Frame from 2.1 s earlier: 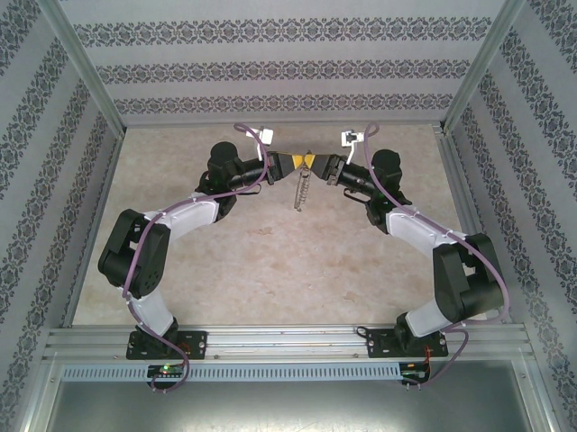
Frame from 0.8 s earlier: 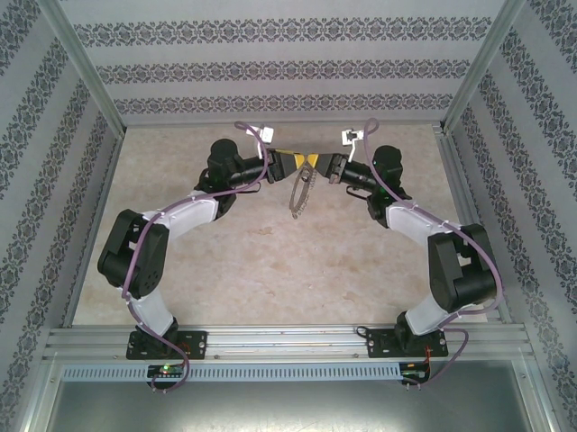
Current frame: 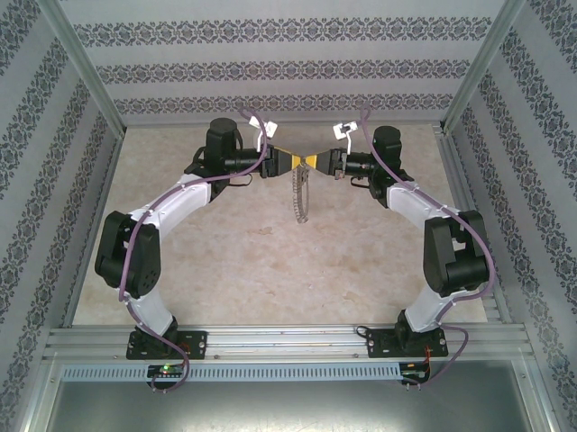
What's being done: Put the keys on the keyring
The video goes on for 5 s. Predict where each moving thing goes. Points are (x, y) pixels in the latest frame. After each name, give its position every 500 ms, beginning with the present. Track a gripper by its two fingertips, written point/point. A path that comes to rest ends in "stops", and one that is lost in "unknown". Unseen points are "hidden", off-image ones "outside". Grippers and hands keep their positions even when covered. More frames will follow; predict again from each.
large metal keyring plate: (301, 191) (303, 186) (303, 184) (298, 190) (301, 188) (302, 188) (301, 189) (302, 187) (312, 195) (307, 194) (303, 191)
key with black tag: (304, 173) (305, 173) (305, 174) (302, 176) (302, 176) (303, 175) (304, 175) (306, 174) (312, 182) (310, 183) (304, 183)
robot's left gripper: (296, 158)/(299, 160) (297, 161)/(301, 163) (299, 161)/(301, 163) (300, 160)/(302, 161) (300, 160)/(302, 161) (300, 162)/(301, 163) (301, 163)/(303, 164) (303, 163)/(303, 163) (307, 168)/(307, 168) stops
robot's right gripper: (307, 160)/(307, 160) (306, 160)/(307, 160) (306, 160)/(306, 160) (304, 161)/(304, 161) (304, 160)/(304, 160) (304, 160)/(304, 160) (304, 160)/(304, 160) (304, 159)/(305, 159) (326, 161)/(330, 160) (313, 186)/(319, 183) (306, 188)/(310, 184)

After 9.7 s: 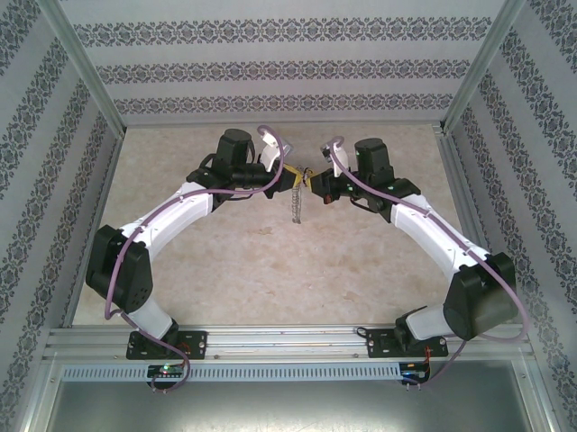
large metal keyring plate: (298, 195) (300, 195) (301, 195) (302, 195) (302, 195) (303, 198) (301, 168) (296, 164) (292, 178) (288, 192) (285, 204)
key with black tag: (307, 176) (307, 176) (308, 176) (308, 176) (308, 176) (310, 174) (311, 162) (298, 145) (302, 171) (305, 197) (306, 220)
robot's left gripper: (300, 177)/(300, 177) (301, 177)/(301, 177) (301, 177)/(301, 177) (301, 176)/(301, 177) (301, 177)/(301, 177) (300, 174)/(302, 177) (280, 166)/(291, 175) (241, 158)/(259, 164) stops
robot's right gripper: (308, 182)/(309, 181) (308, 184)/(308, 183) (307, 182)/(308, 182) (310, 182)/(310, 182) (309, 183)/(309, 183) (311, 181)/(311, 181) (312, 167)/(313, 167) (300, 148)/(300, 148) (301, 175)/(302, 175) (310, 210)/(310, 209) (308, 231)/(309, 231)

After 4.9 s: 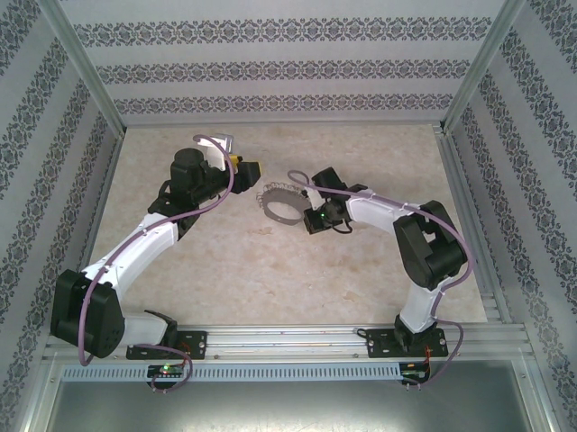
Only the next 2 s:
key with black tag: (307, 218) (302, 228) (298, 236) stops
robot's left gripper: (242, 159)/(260, 163) (244, 158)/(262, 163) (223, 161)/(252, 168) (177, 185)/(212, 188) (172, 207)/(203, 208)
robot's right gripper: (309, 226)/(309, 226) (299, 243)/(317, 238) (341, 194)/(369, 194) (373, 190)/(405, 195) (375, 199)/(406, 201)

